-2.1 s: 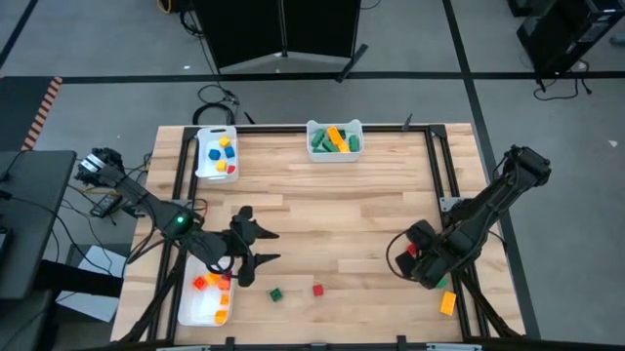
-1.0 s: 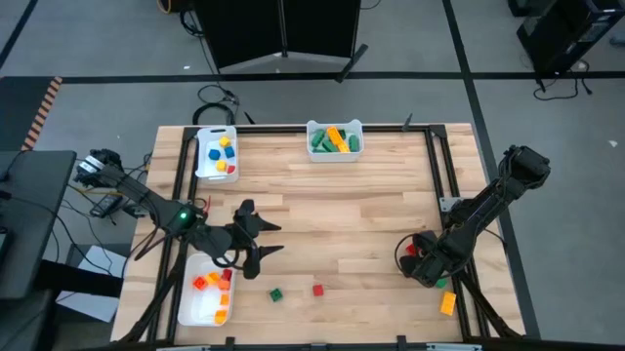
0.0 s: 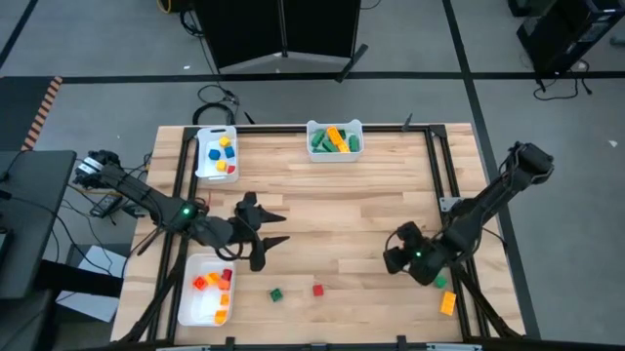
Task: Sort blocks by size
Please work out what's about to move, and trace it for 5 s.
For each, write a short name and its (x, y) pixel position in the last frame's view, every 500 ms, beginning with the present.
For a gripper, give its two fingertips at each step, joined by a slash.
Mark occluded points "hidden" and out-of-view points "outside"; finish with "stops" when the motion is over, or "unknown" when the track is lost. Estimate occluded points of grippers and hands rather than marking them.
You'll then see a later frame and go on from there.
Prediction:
small orange block: hidden (346, 237) (306, 230) (272, 230) (270, 224) (269, 218) (268, 218) (267, 217) (263, 214) (245, 210) hidden
robot's left gripper: (286, 218)/(290, 236) (287, 205)/(291, 222) (271, 206)/(276, 222) (252, 201)/(256, 218) (265, 206)/(268, 223) (272, 206)/(275, 223) (273, 211)/(275, 220) (273, 210)/(275, 221) (271, 208)/(274, 219) (254, 203)/(257, 214) (221, 228)/(226, 235)
robot's right gripper: (387, 258)/(392, 256) (343, 229)/(345, 227) (301, 226)/(304, 224) (263, 228)/(266, 225) (263, 216)/(265, 214) (261, 219)/(263, 216) (261, 219)/(264, 216) (261, 219)/(264, 216) (263, 220)/(267, 215) (307, 206)/(316, 196) (356, 200)/(368, 191)

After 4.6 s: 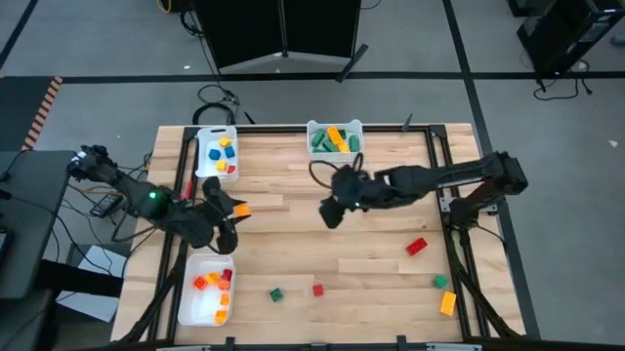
small orange block: (241, 210) hidden hidden (221, 287) (220, 287) (220, 291) (219, 293) hidden hidden (213, 297) (213, 297)
robot's left gripper: (248, 204)/(251, 214) (218, 237)/(224, 244) (210, 273)/(216, 278) (209, 292)/(215, 298) (208, 293)/(216, 300) (205, 291)/(216, 302) (201, 298)/(214, 310) (194, 289)/(206, 301) (215, 271)/(227, 284) (249, 259)/(254, 277) (271, 278)/(272, 296)
robot's right gripper: (320, 203)/(329, 194) (360, 199)/(372, 190) (372, 201)/(384, 193) (370, 201)/(382, 193) (367, 206)/(380, 197) (367, 206)/(379, 197) (364, 207)/(376, 198) (361, 209)/(372, 200) (361, 212)/(372, 202) stops

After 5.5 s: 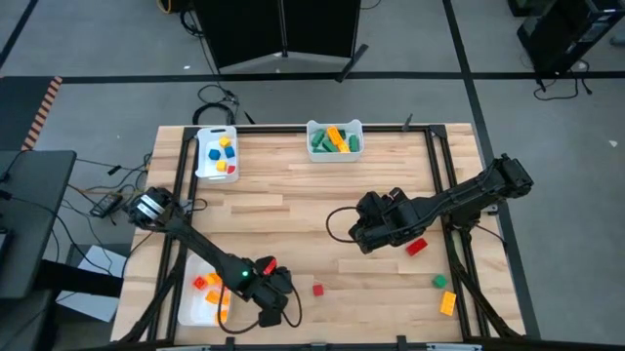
robot's left gripper: (279, 286)/(281, 303) (277, 283)/(278, 299) (275, 287)/(276, 296) (260, 277)/(262, 285) (233, 266)/(236, 274) (218, 276)/(223, 285) (214, 284)/(219, 294) (210, 286)/(215, 296) (206, 282)/(214, 297) (202, 263)/(211, 279) (259, 226)/(263, 245)
robot's right gripper: (361, 215)/(372, 205) (362, 218)/(372, 207) (362, 216)/(372, 206) (362, 217)/(372, 206) (361, 218)/(372, 207) (361, 218)/(371, 207) (358, 219)/(369, 208) (358, 219)/(368, 208) (358, 219)/(368, 208) (357, 219)/(368, 209) (351, 225)/(361, 215)

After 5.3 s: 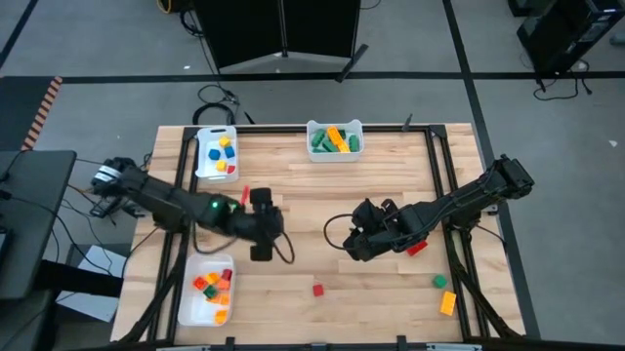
long red block: (417, 247) (417, 247) (417, 247) (417, 247) (417, 247) (417, 247) (417, 247) hidden hidden hidden (352, 115)
robot's left gripper: (280, 214)/(280, 233) (266, 200)/(268, 217) (258, 185)/(260, 202) (257, 177)/(258, 194) (256, 177)/(257, 194) (257, 176)/(258, 192) (257, 175)/(258, 192) (258, 171)/(260, 188) (259, 171)/(261, 188) (259, 170)/(261, 187) (260, 154)/(265, 171)
robot's right gripper: (351, 230)/(361, 220) (361, 225)/(374, 217) (382, 224)/(402, 227) (400, 237)/(420, 243) (407, 244)/(424, 250) (407, 246)/(423, 252) (408, 246)/(423, 251) (407, 243)/(416, 246) (405, 238)/(414, 240) (395, 218)/(405, 219) (369, 148)/(379, 145)

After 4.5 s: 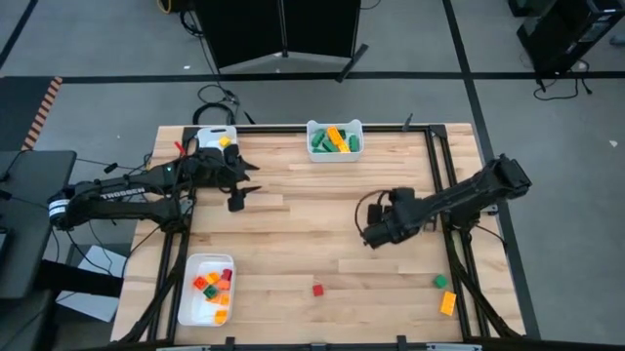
long red block: hidden (352, 115) (345, 111) (351, 131) (351, 140) stops
robot's left gripper: (259, 170)/(261, 187) (260, 153)/(265, 170) stops
robot's right gripper: (395, 215)/(405, 216) (367, 143)/(376, 140) (344, 118)/(352, 114) (347, 137)/(354, 133) (345, 143)/(354, 137) (344, 143)/(354, 137) (337, 137)/(347, 131) (337, 138)/(347, 132) (336, 140)/(345, 134) stops

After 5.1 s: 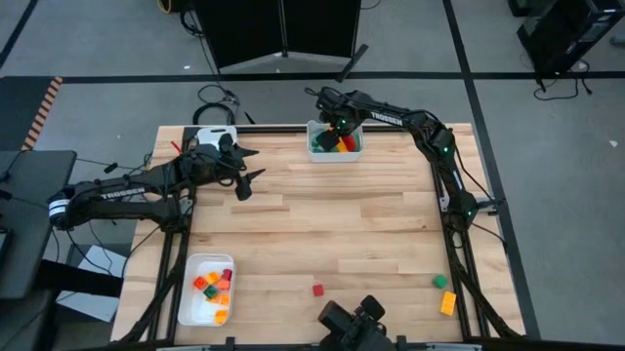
robot's right gripper: (332, 142)/(341, 135) (332, 142)/(341, 135) (334, 146)/(343, 139) (338, 145)/(347, 138) (346, 127)/(355, 119) (366, 148)/(377, 142) (354, 176)/(365, 171) (347, 184)/(357, 178) stops

